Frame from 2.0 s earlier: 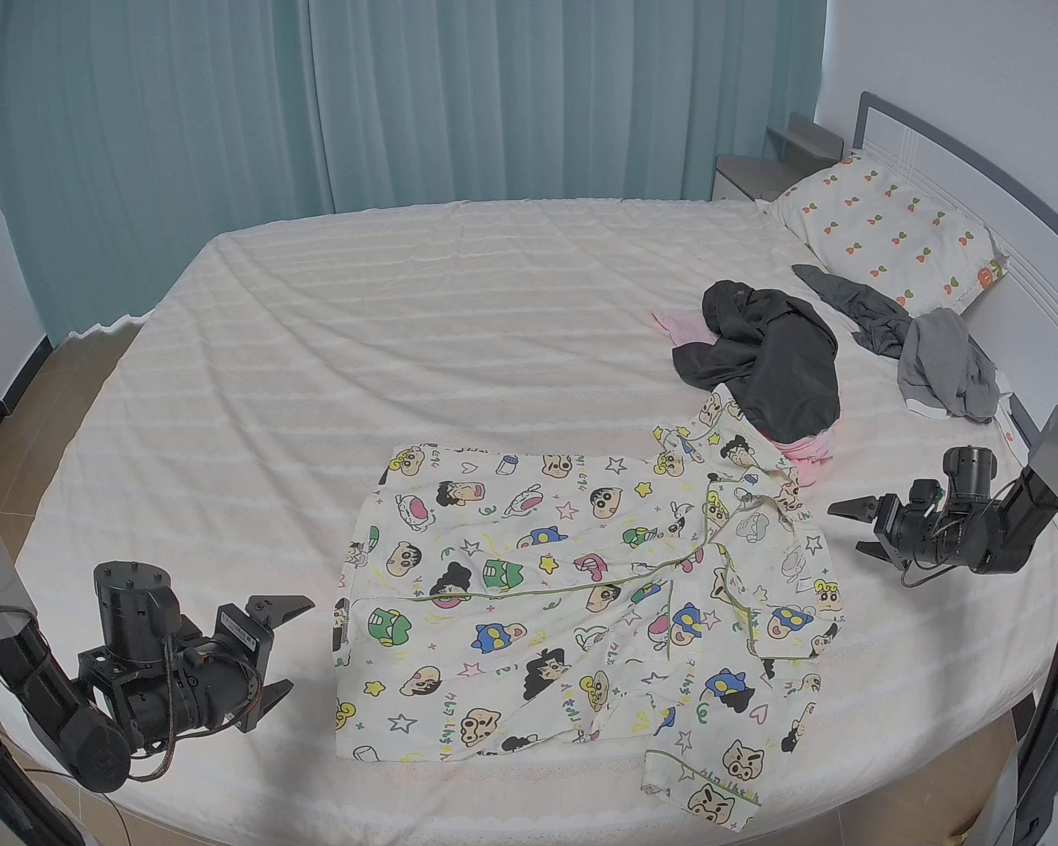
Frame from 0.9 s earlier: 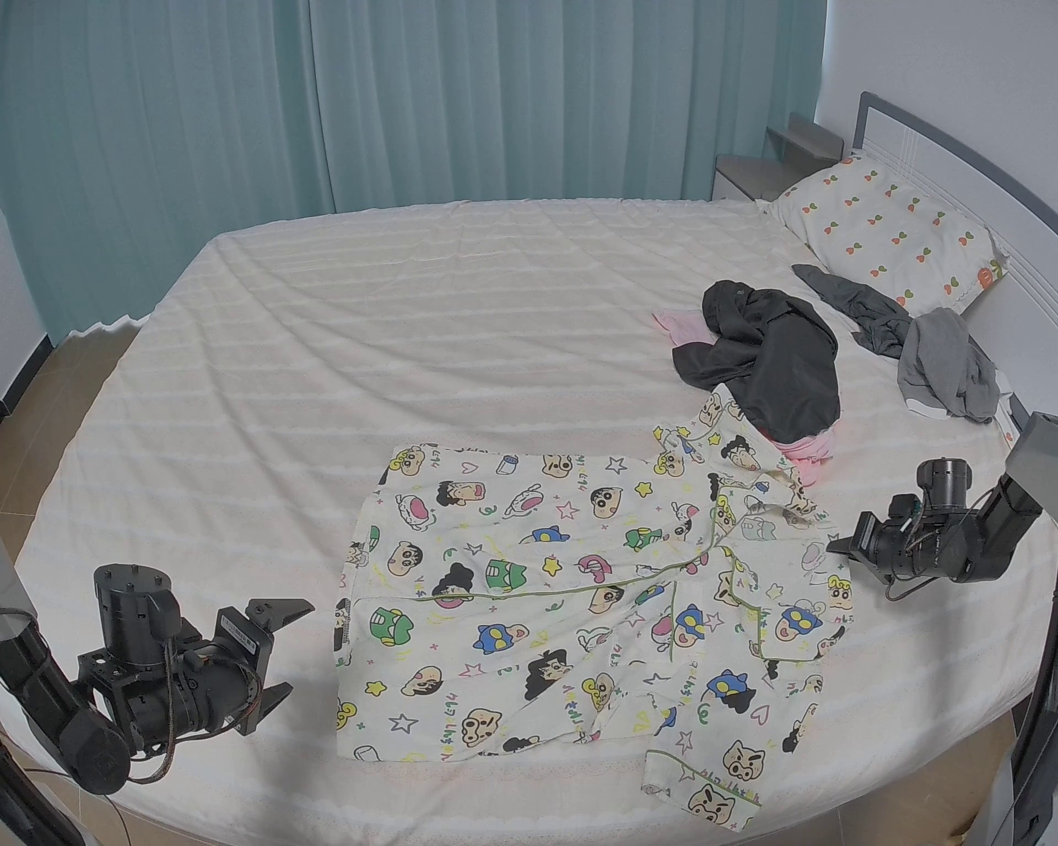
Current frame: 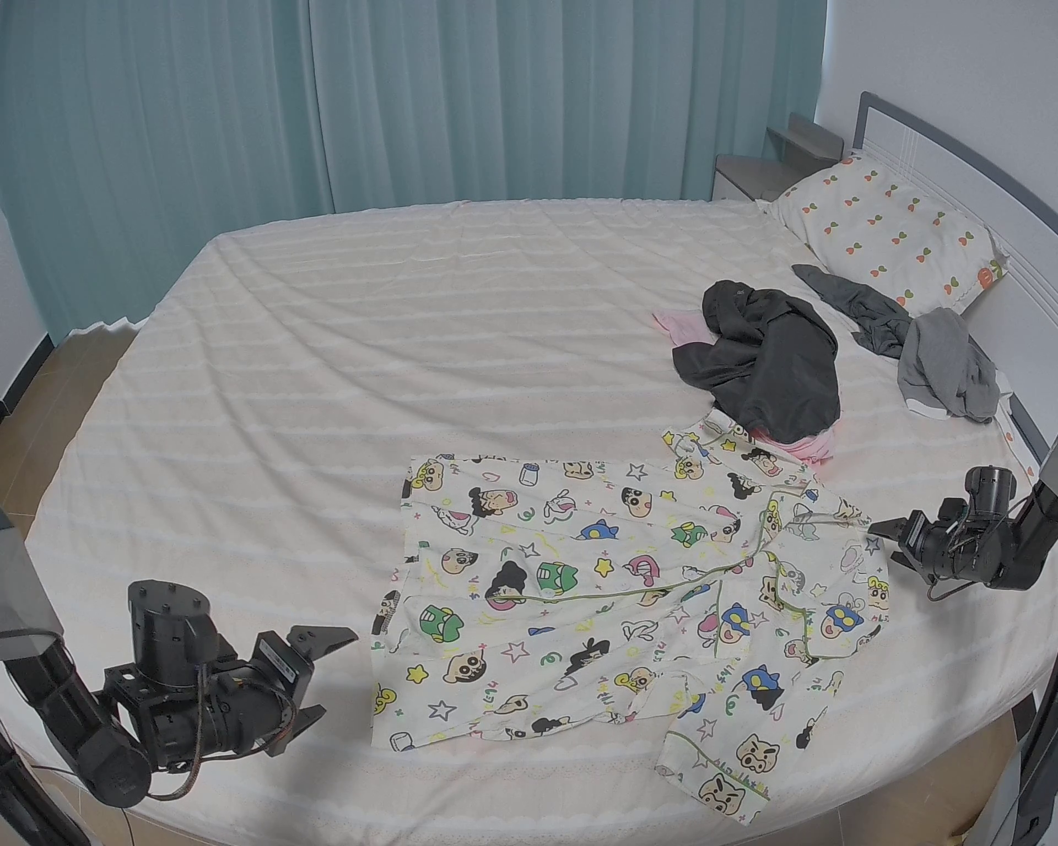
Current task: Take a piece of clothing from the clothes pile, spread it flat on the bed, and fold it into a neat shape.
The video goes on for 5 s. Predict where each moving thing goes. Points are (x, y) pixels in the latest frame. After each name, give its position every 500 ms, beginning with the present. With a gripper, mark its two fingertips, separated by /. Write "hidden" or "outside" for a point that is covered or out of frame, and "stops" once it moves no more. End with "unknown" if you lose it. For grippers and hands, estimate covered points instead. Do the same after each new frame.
cartoon print pajama shirt: (633, 605) (633, 605) (633, 605) (629, 608) (623, 613) (615, 618) (615, 616) (615, 605) (612, 556) (610, 530) (610, 527)
robot's left gripper: (326, 710)/(357, 641) (343, 725)/(411, 708) (368, 720)/(438, 705) (385, 733)/(388, 732) (351, 764)/(354, 763) (339, 779)/(349, 778) (310, 754)/(374, 727) (314, 740)/(376, 708) (323, 745)/(382, 708) (346, 710)/(395, 656) (357, 680)/(404, 624)
robot's right gripper: (871, 529)/(896, 559) (872, 530)/(898, 569) (863, 540)/(888, 578) (862, 546)/(887, 585) (861, 556)/(884, 595) (862, 562)/(885, 600) (853, 574)/(877, 611) (843, 590)/(869, 622) (840, 595)/(866, 627) (835, 597)/(862, 627) (825, 607)/(853, 637)

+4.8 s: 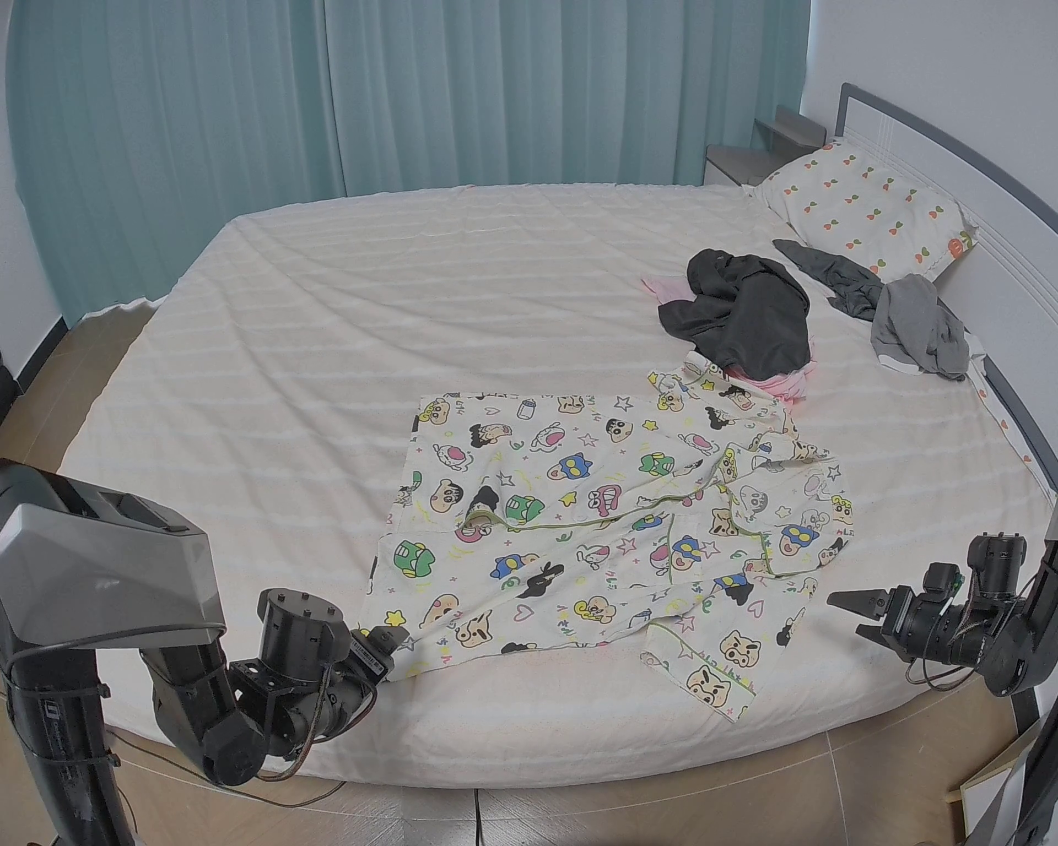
robot's left gripper: (355, 688)/(403, 633) (365, 671)/(393, 638) (367, 648)/(369, 646) (358, 637)/(360, 635) (357, 638)/(359, 636) (353, 637)/(355, 634) (351, 642)/(353, 640) (346, 664)/(348, 662) stops
robot's right gripper: (831, 599)/(859, 629) (810, 621)/(841, 648) (764, 644)/(807, 664) (734, 690)/(782, 709) (703, 688)/(753, 707) (724, 680)/(729, 681) (751, 693)/(753, 694) (791, 705)/(793, 705) (822, 693)/(823, 694) (848, 655)/(849, 656) (866, 682)/(867, 682)

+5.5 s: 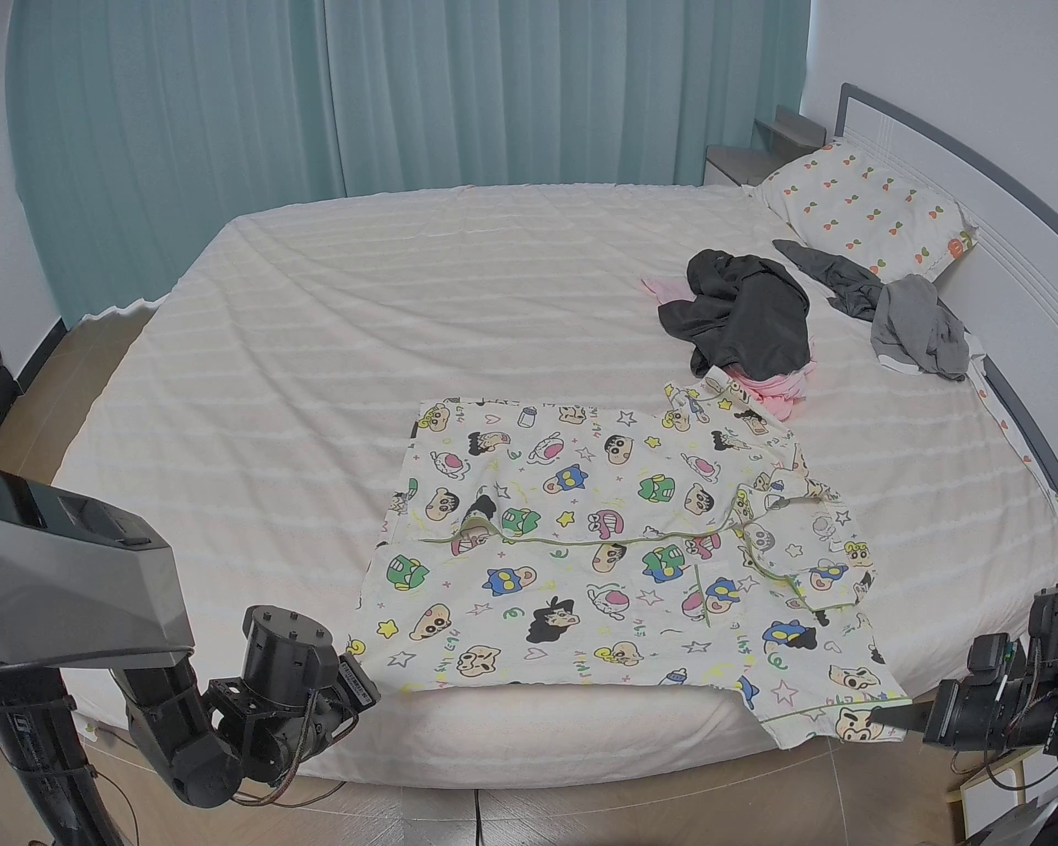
cartoon print pajama shirt: (625, 555) (622, 576) (623, 584) (627, 569) (626, 548) (624, 534) (622, 532) stops
robot's left gripper: (349, 679)/(351, 678) (339, 706)/(342, 705) (340, 724)/(343, 723) (354, 661)/(358, 659) (371, 586)/(374, 584) (378, 553)/(380, 551) (387, 537)/(390, 535) (394, 532)/(396, 530) (363, 543)/(415, 489) (341, 550)/(393, 495) (299, 555)/(348, 497)
robot's right gripper: (873, 719)/(874, 720) (879, 733)/(880, 733) (878, 747)/(880, 748) (894, 688)/(895, 688) (894, 634)/(895, 635) (873, 586)/(875, 587) (846, 531)/(848, 532) (818, 497)/(819, 498) (811, 489)/(812, 490) (810, 474)/(811, 475) (786, 435)/(823, 475)

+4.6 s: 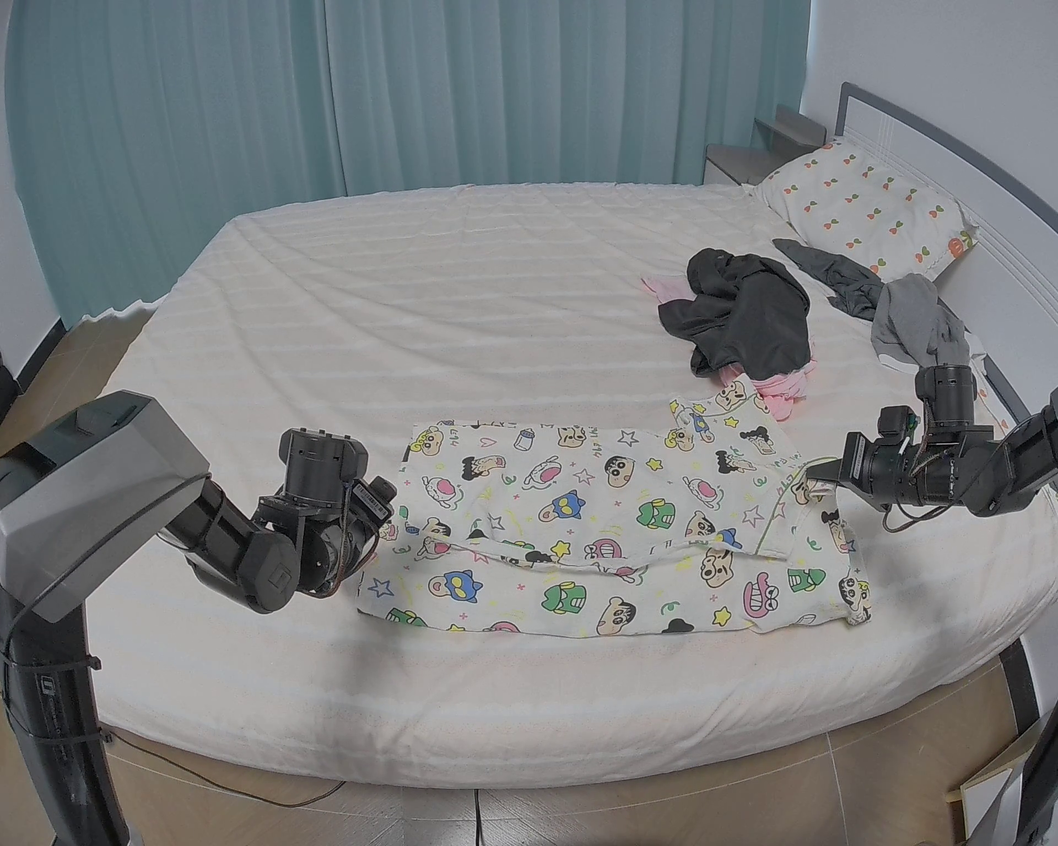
robot's left gripper: (334, 549)/(386, 493) (292, 557)/(339, 498) (276, 569)/(322, 509) (289, 639)/(330, 574) (291, 669)/(329, 601) (297, 673)/(332, 604) stops
robot's right gripper: (807, 472)/(812, 475) (790, 432)/(826, 475) (805, 453)/(840, 501) (790, 485)/(822, 549) (770, 517)/(804, 573) (776, 549)/(781, 556) (784, 556)/(786, 559) (767, 528)/(803, 581) (778, 555)/(780, 557) (784, 540)/(786, 542) (794, 535)/(795, 538)

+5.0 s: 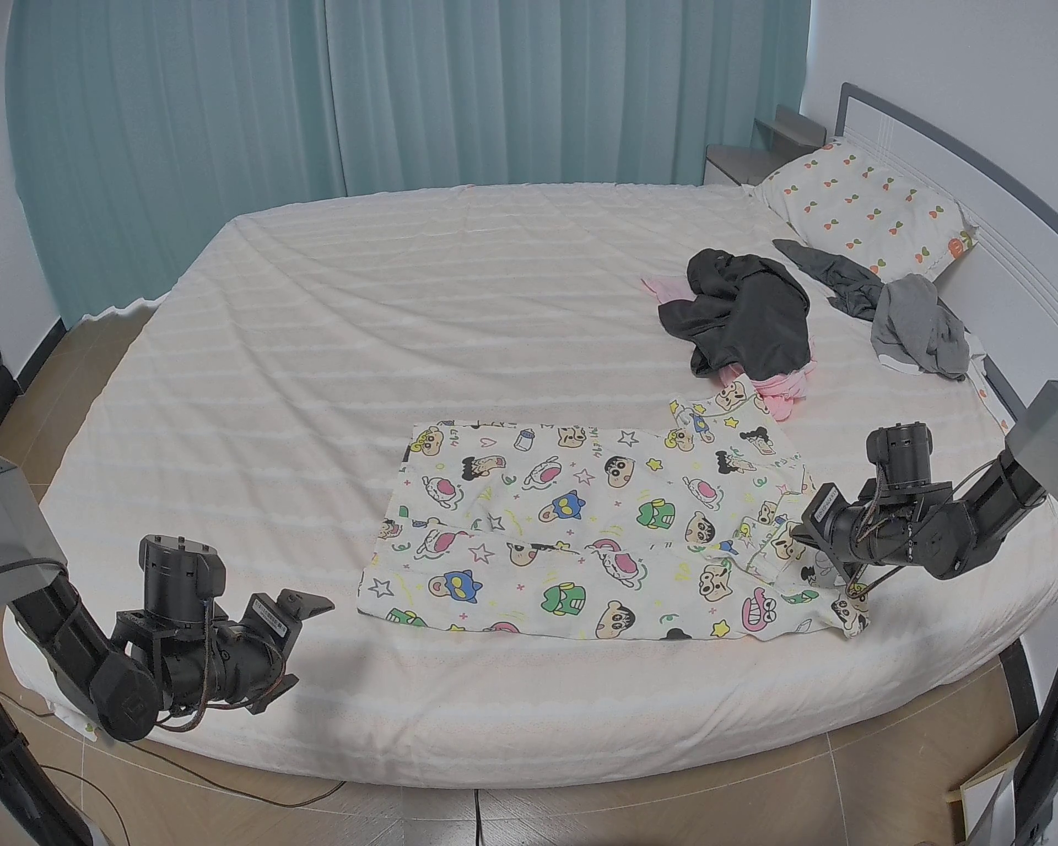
robot's left gripper: (296, 678)/(330, 608) (296, 679)/(330, 610) (297, 679)/(331, 610) (297, 680)/(330, 612) (297, 679)/(331, 611) (297, 680)/(330, 612) (296, 683)/(330, 614) (297, 685)/(331, 617) (297, 688)/(331, 621) (322, 693)/(353, 625) (324, 703)/(356, 636)
robot's right gripper: (794, 535)/(795, 538) (763, 524)/(804, 571) (778, 552)/(780, 554) (787, 543)/(789, 545) (794, 493)/(796, 495) (797, 524)/(800, 526) (805, 556)/(807, 559) (772, 589)/(818, 639) (821, 554)/(860, 601) (806, 536)/(841, 565) (821, 559)/(823, 560)

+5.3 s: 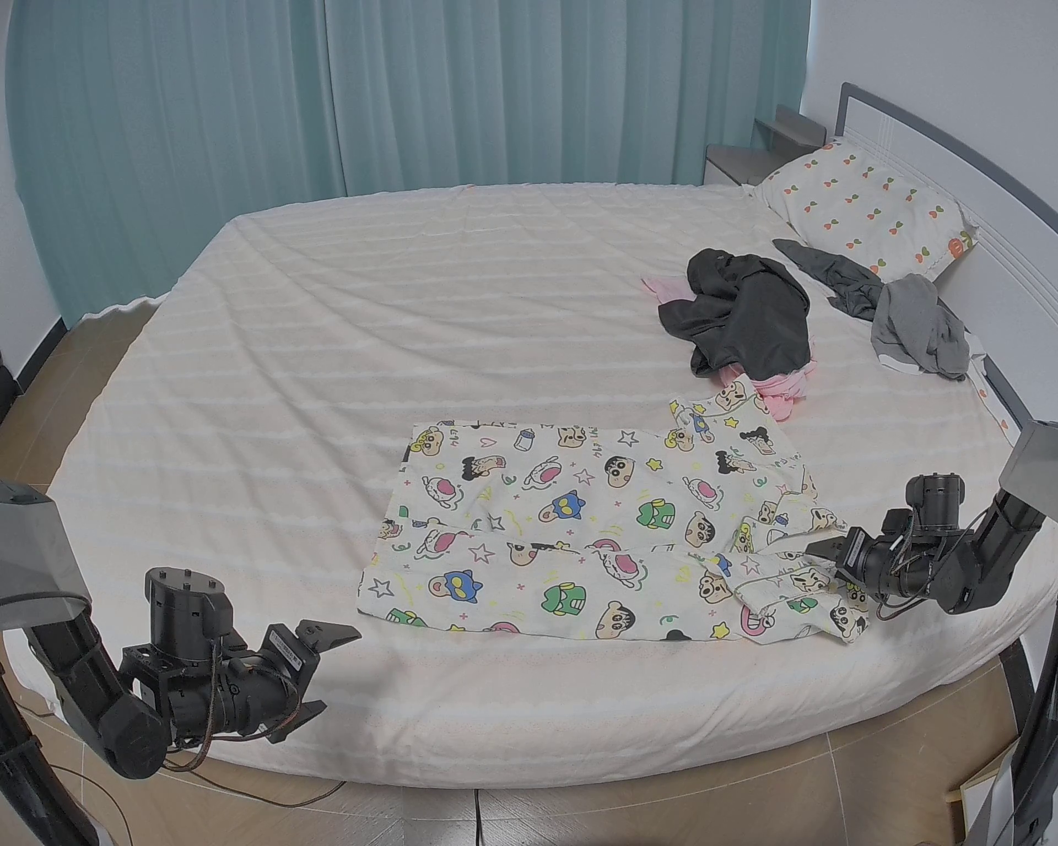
cartoon print pajama shirt: (620, 529) (620, 529) (620, 529) (620, 529) (622, 530) (622, 530) (622, 530) (622, 530) (622, 530) (614, 542) (607, 554)
robot's right gripper: (807, 549)/(839, 575) (815, 565)/(824, 572) (822, 564)/(824, 566) (830, 562)/(833, 563) (839, 594)/(841, 596) (819, 594)/(863, 627) (716, 557)/(767, 593) (628, 566)/(686, 601) (631, 532)/(687, 569) (659, 544)/(713, 590) (737, 522)/(774, 575)

